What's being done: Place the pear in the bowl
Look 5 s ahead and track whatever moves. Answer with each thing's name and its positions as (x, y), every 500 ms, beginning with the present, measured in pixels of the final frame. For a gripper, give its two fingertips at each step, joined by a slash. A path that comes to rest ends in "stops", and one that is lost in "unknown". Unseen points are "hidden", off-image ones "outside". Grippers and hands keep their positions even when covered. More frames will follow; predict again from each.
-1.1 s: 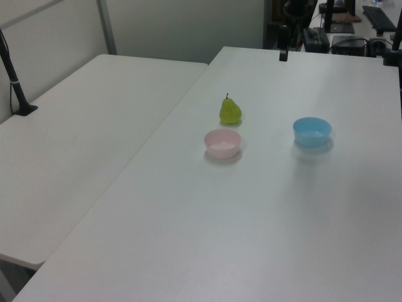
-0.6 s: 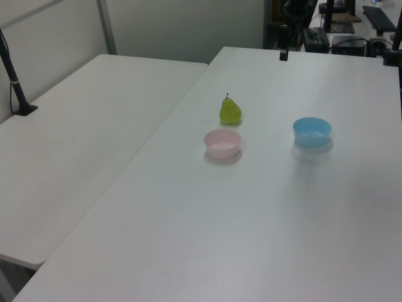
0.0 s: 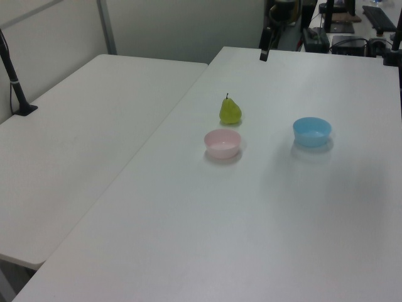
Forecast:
green pear: (231, 111) (231, 111) (231, 111) (230, 111) (227, 105) (232, 75) (228, 89) (225, 116) (223, 132) (224, 137) (224, 138)
gripper: (274, 48)/(264, 60) (251, 73)/(240, 85) (240, 100)/(230, 113) (234, 111)/(225, 123) (230, 107)/(222, 118) (235, 77)/(226, 86) (232, 87)/(221, 97) (227, 117)/(216, 129) (226, 131)/(216, 143) (226, 134)/(216, 146) (225, 121)/(211, 136)

